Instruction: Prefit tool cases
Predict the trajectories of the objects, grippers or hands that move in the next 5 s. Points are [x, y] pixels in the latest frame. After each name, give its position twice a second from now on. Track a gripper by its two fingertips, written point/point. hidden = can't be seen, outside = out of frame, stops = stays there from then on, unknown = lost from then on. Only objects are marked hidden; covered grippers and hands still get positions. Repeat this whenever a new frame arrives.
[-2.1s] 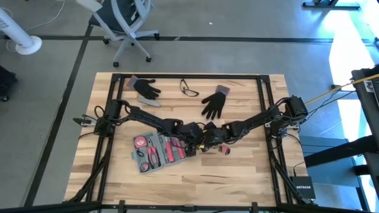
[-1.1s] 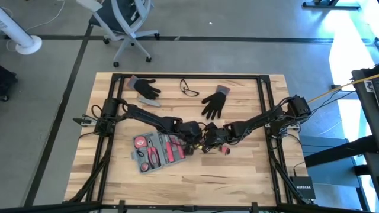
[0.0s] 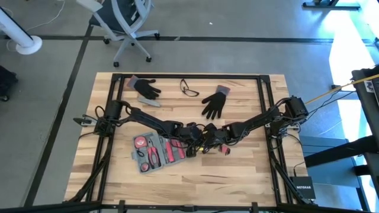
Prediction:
robot's left gripper: [200, 144]/[200, 144] [198, 142]/[198, 142] [187, 137]/[187, 137] [173, 124]/[173, 124] [171, 126]/[171, 126] stops
robot's right gripper: [204, 142]/[204, 142] [203, 142]/[203, 142] [205, 139]/[206, 139] [201, 143]/[203, 132] [204, 144]/[206, 131] stops

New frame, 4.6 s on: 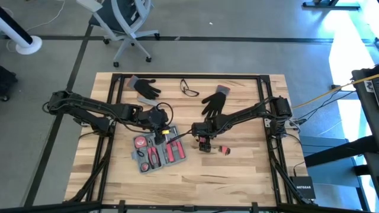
robot's right gripper: [204, 145]/[206, 133] [204, 145]/[206, 133] [204, 142]/[206, 135] [205, 140]/[206, 136] [201, 140]/[200, 130] [198, 144]/[196, 132] [197, 147]/[194, 135] [198, 146]/[196, 136] stops

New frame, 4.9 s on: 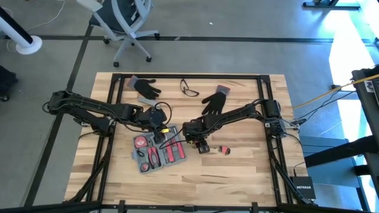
pink screwdriver bit holder: [197, 142] [197, 142] hidden [182, 159] [178, 159] [176, 157] [176, 156] [176, 156] [177, 154] [177, 154] [180, 154]
robot's left gripper: [166, 127]/[166, 127] [165, 123]/[165, 123] [155, 114]/[155, 114] [153, 116]/[153, 116] [153, 116]/[153, 116] [152, 116]/[152, 116] [152, 116]/[152, 116] [152, 116]/[152, 116] [157, 126]/[157, 126] [158, 151]/[158, 151] [163, 155]/[163, 155]
robot's right gripper: [198, 144]/[196, 137] [199, 143]/[197, 136] [185, 144]/[183, 136] [182, 159]/[179, 151] [179, 160]/[176, 153] [179, 159]/[177, 151] [178, 158]/[175, 150] [179, 156]/[176, 147] [185, 151]/[185, 150] [187, 131]/[187, 131] [183, 144]/[183, 144]

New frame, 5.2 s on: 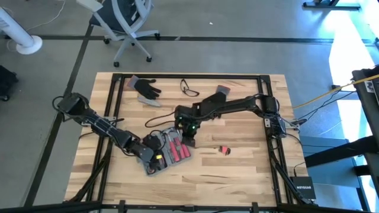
open gray tool case: [164, 150] [164, 150] [163, 150] [163, 150] [163, 150] [163, 150] [163, 150] [163, 149] [164, 147] [164, 143] [165, 140]
robot's left gripper: [162, 154]/[162, 154] [162, 153]/[162, 153] [162, 153]/[162, 153] [162, 153]/[162, 153] [162, 153]/[162, 153] [162, 153]/[162, 153] [162, 153]/[162, 153] [163, 153]/[163, 153] [162, 152]/[162, 152] [163, 148]/[163, 148] [163, 142]/[163, 142]
robot's right gripper: [183, 144]/[183, 144] [181, 145]/[181, 145] [184, 146]/[184, 146] [182, 151]/[182, 151] [180, 150]/[180, 150] [180, 152]/[180, 152] [180, 153]/[180, 153] [181, 152]/[181, 152] [182, 150]/[182, 150] [204, 137]/[204, 137] [231, 150]/[234, 144]

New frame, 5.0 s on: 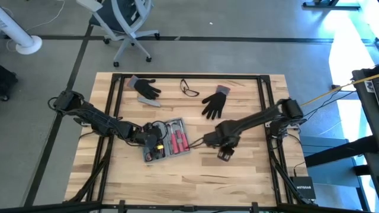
robot's right gripper: [231, 150]/[234, 144] [226, 147]/[226, 147] [227, 150]/[227, 150] [226, 149]/[226, 149] [216, 141]/[216, 141] [211, 137]/[211, 137] [212, 140]/[219, 140] [210, 140]/[221, 143] [211, 140]/[221, 143] [211, 140]/[220, 144] [211, 135]/[221, 138]

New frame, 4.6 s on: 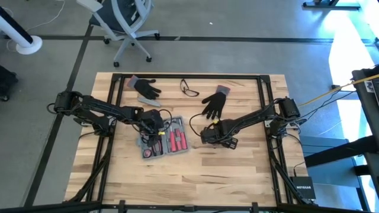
pink screwdriver bit holder: [179, 145] [179, 145] [179, 145] [181, 143] [184, 141] stops
robot's left gripper: [161, 140]/[161, 140] [161, 139]/[161, 139] [161, 140]/[161, 140] [162, 140]/[162, 140] [164, 139]/[164, 139] [174, 133]/[174, 133] [166, 115]/[166, 115] [164, 116]/[164, 116] stops
robot's right gripper: [213, 139]/[222, 143] [211, 133]/[221, 136] [210, 136]/[220, 135] [211, 139]/[221, 136] [214, 139]/[218, 137] [217, 137]/[220, 134] [215, 133]/[215, 133] [218, 132]/[225, 130] [215, 130]/[226, 130] [221, 132]/[221, 132] [226, 127]/[226, 127]

